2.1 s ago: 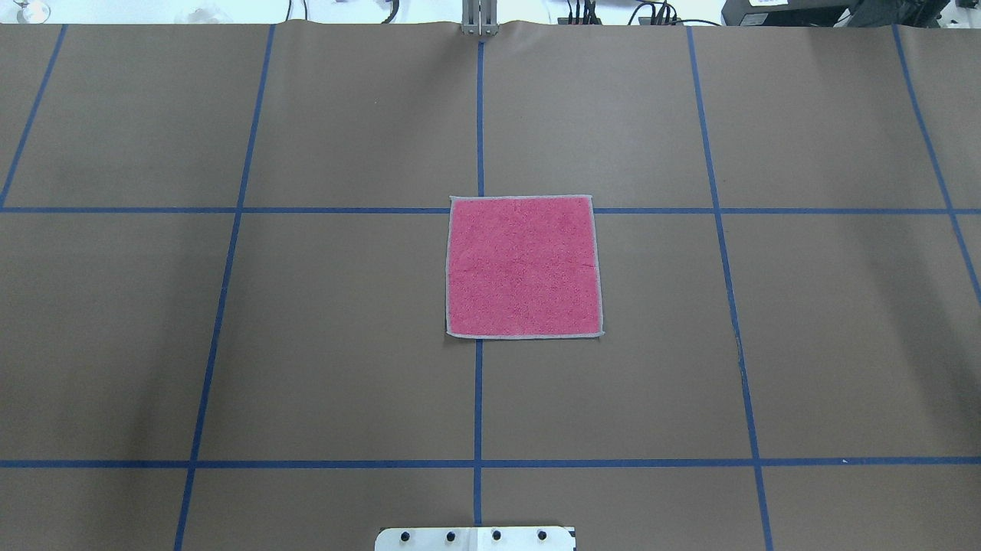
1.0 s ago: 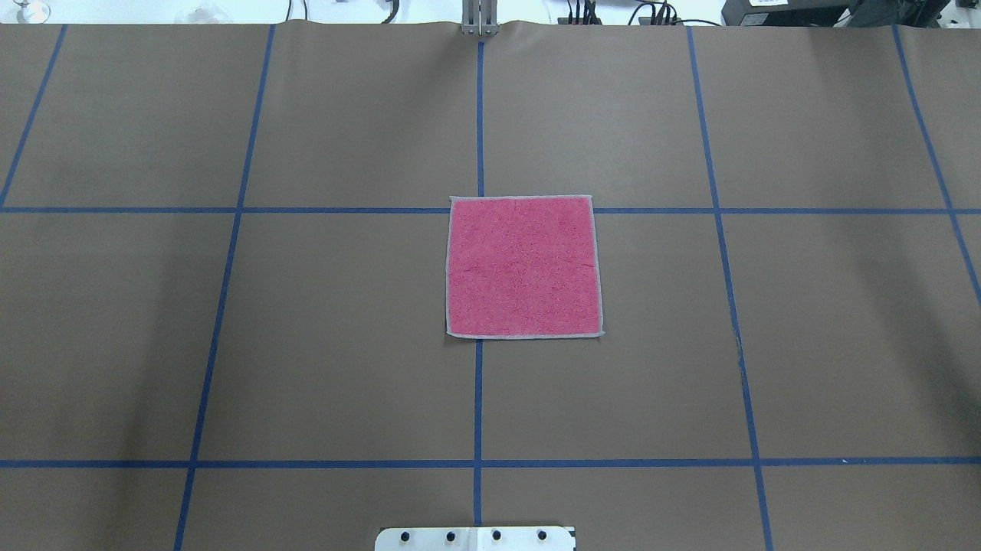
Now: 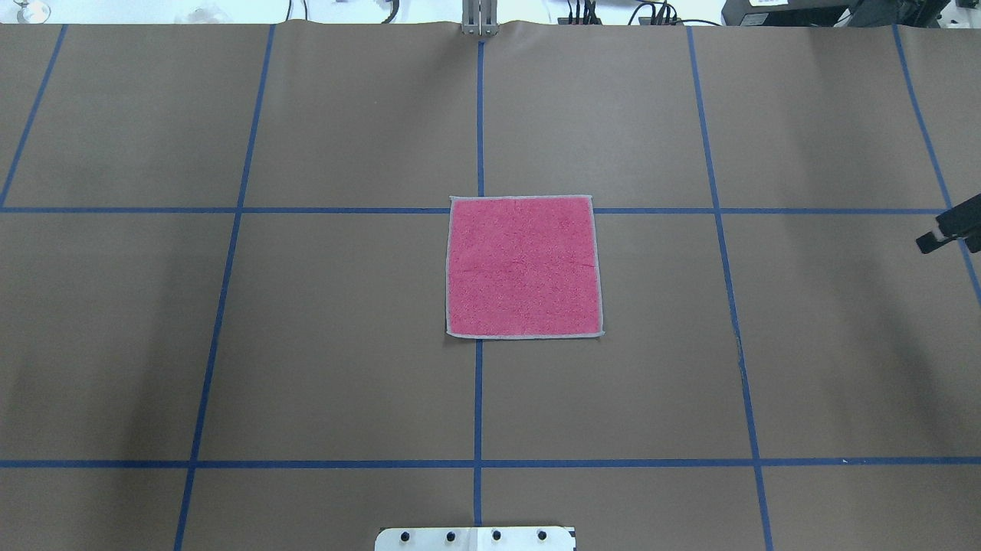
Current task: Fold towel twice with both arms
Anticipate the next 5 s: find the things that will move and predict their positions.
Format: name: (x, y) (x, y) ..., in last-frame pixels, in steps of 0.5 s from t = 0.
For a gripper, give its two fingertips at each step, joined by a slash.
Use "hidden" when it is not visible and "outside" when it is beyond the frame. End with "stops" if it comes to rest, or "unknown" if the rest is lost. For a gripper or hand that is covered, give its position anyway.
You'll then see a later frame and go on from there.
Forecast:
robot's left gripper: outside outside (57, 245)/(109, 225) (184, 260)/(235, 232) (224, 271)/(275, 244) (228, 273)/(280, 246) (229, 275)/(281, 248) (229, 274)/(281, 248) (231, 277)/(283, 250) (236, 279)/(288, 252) (320, 307)/(372, 276)
robot's right gripper: (928, 248)/(973, 247) (775, 258)/(827, 267) (623, 298)/(675, 319) (565, 318)/(619, 341) (570, 321)/(619, 342) (572, 318)/(618, 338) (578, 316)/(616, 336) (582, 321)/(614, 338) (591, 326)/(605, 333) (598, 328)/(598, 328) (598, 326)/(598, 326)

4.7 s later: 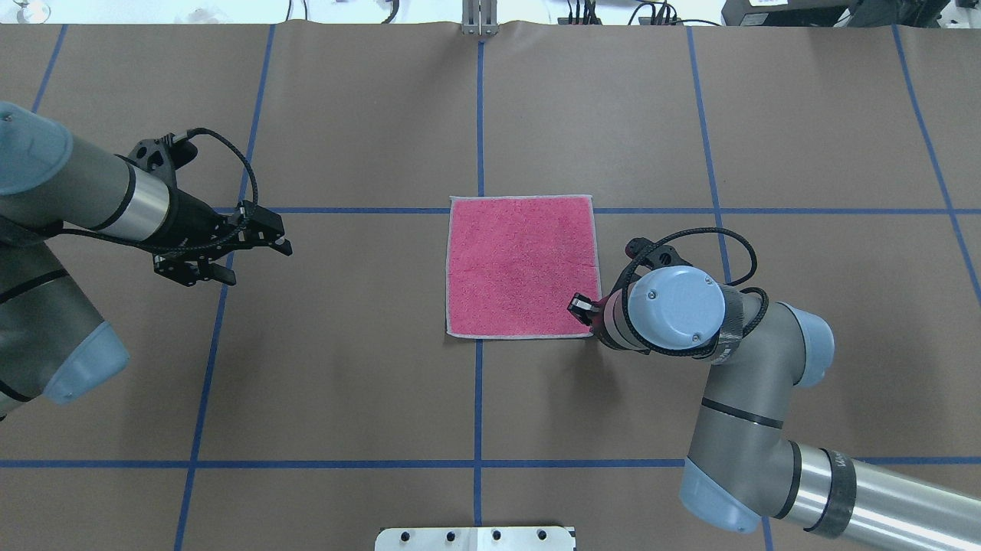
pink and gray towel: (524, 266) (525, 269) (527, 271) (527, 272) (527, 272) (527, 272) (527, 272) (525, 276) (512, 285) (508, 301) (505, 316)
robot's left gripper: (266, 289)/(317, 260) (361, 330)/(414, 300) (425, 339)/(466, 316) (437, 337)/(469, 320) (446, 340)/(467, 327) (450, 344)/(467, 333) (459, 341)/(460, 340) (459, 340)/(459, 340) (437, 350)/(437, 350) (438, 368)/(438, 368) (445, 387)/(445, 387)
robot's right gripper: (597, 327)/(597, 327) (601, 328)/(602, 328) (602, 329)/(603, 329) (600, 331)/(601, 331) (600, 331)/(600, 331) (600, 331)/(600, 332) (601, 331)/(602, 331) (596, 335)/(596, 335) (585, 346)/(586, 346) (579, 356)/(579, 356) (578, 365)/(578, 365)

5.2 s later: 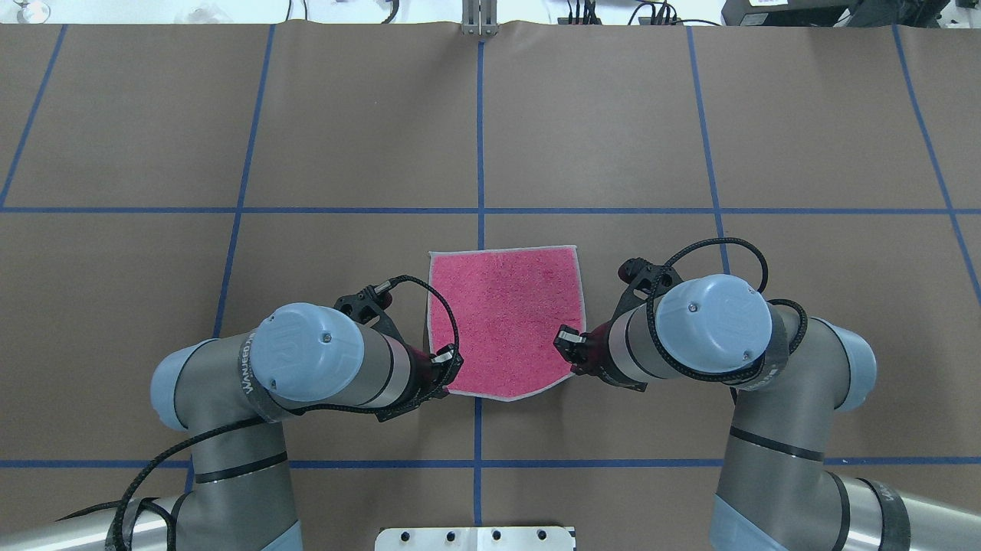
pink and gray towel: (504, 321) (504, 321) (504, 320) (507, 314) (507, 300) (509, 290) stops
robot's left gripper: (445, 390)/(445, 390) (441, 387)/(441, 387) (440, 385)/(440, 385) (439, 374)/(439, 374) (434, 330)/(434, 330) (440, 304)/(440, 304) (438, 286)/(438, 286) (437, 280)/(437, 280) (431, 270)/(437, 265) (409, 263)/(451, 229) (408, 256)/(452, 218)
robot's right gripper: (578, 366)/(578, 366) (578, 367)/(579, 368) (583, 369)/(584, 369) (584, 364)/(584, 364) (584, 312)/(584, 312) (585, 279)/(585, 279) (582, 259)/(582, 259) (577, 254)/(578, 254) (567, 246)/(579, 256) (561, 236)/(588, 258) (574, 260)/(597, 288)

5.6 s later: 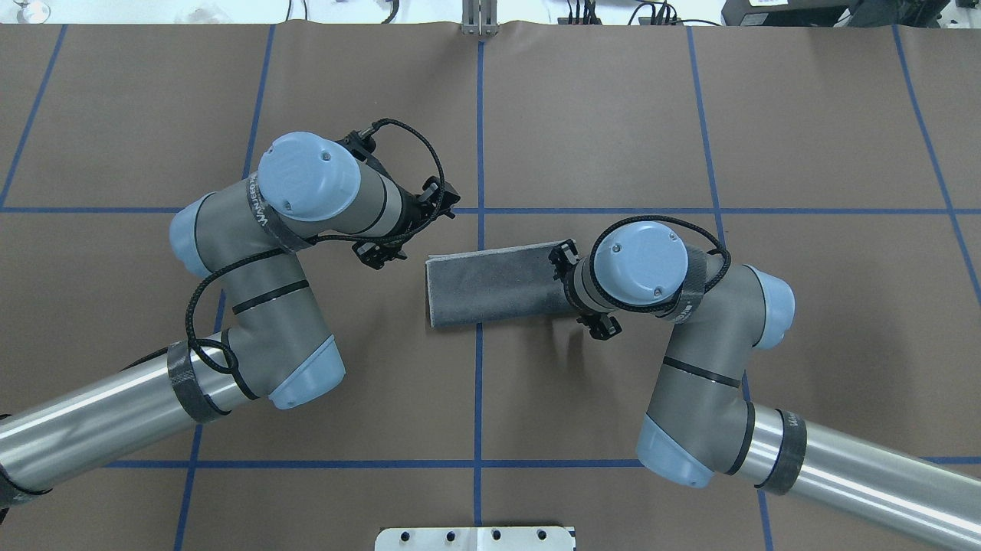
pink and gray towel: (507, 283) (507, 283) (507, 283) (507, 287) (506, 302) (510, 374) stops
robot's left gripper: (405, 252)/(449, 215) (404, 251)/(448, 213) (404, 251)/(448, 213) (405, 250)/(449, 212) (412, 250)/(457, 211) (419, 263)/(464, 221) (413, 290)/(457, 250) (425, 336)/(464, 299) (426, 364)/(459, 332) (430, 375)/(459, 348) (436, 375)/(456, 356)
robot's right gripper: (562, 277)/(584, 316) (562, 285)/(579, 320) (563, 302)/(572, 319) (566, 313)/(566, 314) (562, 343)/(562, 344) (546, 403)/(546, 403) (528, 419)/(538, 435) (548, 334)/(580, 381) (567, 302)/(603, 350) (577, 278)/(614, 326) (586, 265)/(624, 313)

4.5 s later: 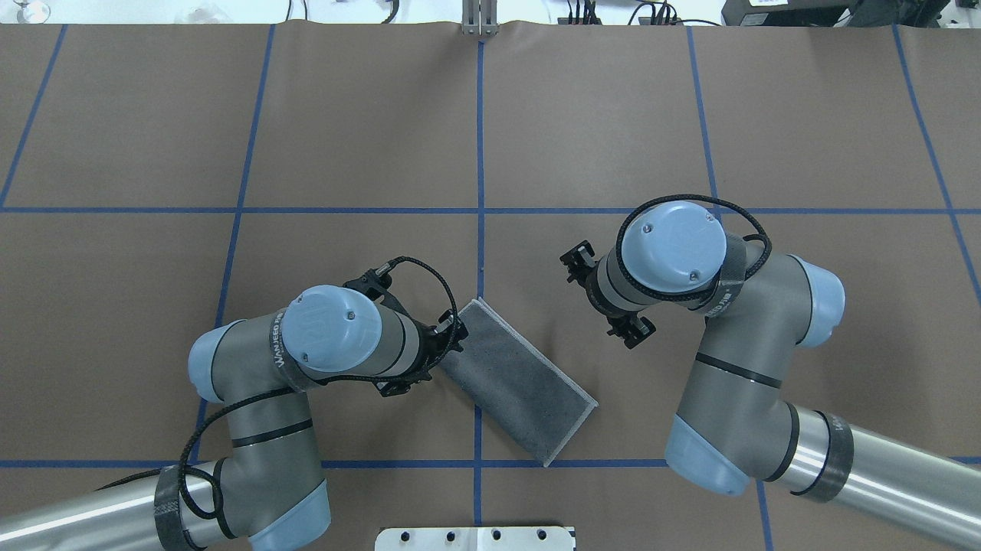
pink and gray towel: (512, 381) (512, 381) (512, 381) (512, 379) (489, 346) (473, 299) (468, 274) (468, 259) stops
robot's left gripper: (430, 374)/(459, 348) (436, 374)/(456, 356) (437, 375)/(454, 359) (448, 365)/(448, 365) (438, 305)/(438, 305) (446, 240)/(446, 240) (457, 199)/(459, 197) (445, 196)/(469, 171) (423, 235)/(453, 204) (425, 303)/(453, 279) (419, 327)/(447, 305)
robot's right gripper: (576, 281)/(613, 328) (586, 266)/(623, 313) (588, 265)/(625, 313) (591, 266)/(628, 314) (591, 264)/(628, 312) (591, 263)/(628, 310) (591, 262)/(628, 310) (589, 257)/(626, 305) (579, 250)/(616, 299) (591, 229)/(630, 276) (600, 223)/(640, 270)

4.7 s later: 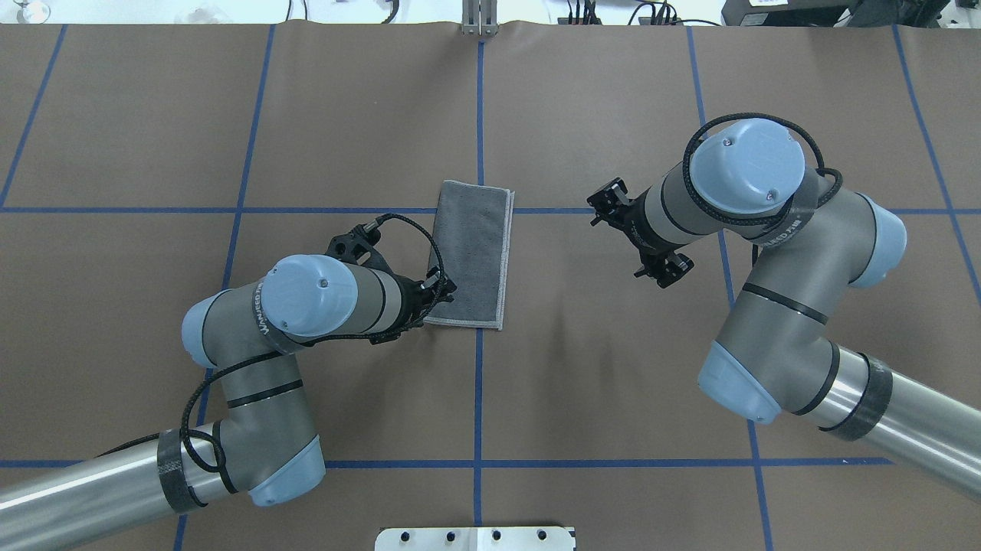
pink and gray towel: (468, 256) (468, 256) (468, 256) (468, 256) (470, 269) (456, 310) (449, 322) (447, 320) (451, 308) (457, 292) (455, 286)
robot's left gripper: (422, 319)/(450, 296) (419, 331)/(447, 309) (427, 329)/(446, 315) (440, 318)/(440, 318) (451, 327)/(452, 327) (430, 383)/(431, 383) (397, 394)/(397, 394) (416, 365)/(416, 364) (461, 300)/(461, 299) (460, 256)/(460, 255) (453, 246)/(454, 246)
robot's right gripper: (599, 224)/(638, 270) (601, 224)/(641, 270) (606, 229)/(646, 275) (615, 234)/(655, 278) (616, 234)/(657, 279) (616, 233)/(656, 278) (616, 233)/(656, 278) (635, 217)/(674, 263) (646, 215)/(684, 260) (652, 219)/(690, 263) (652, 220)/(690, 264)

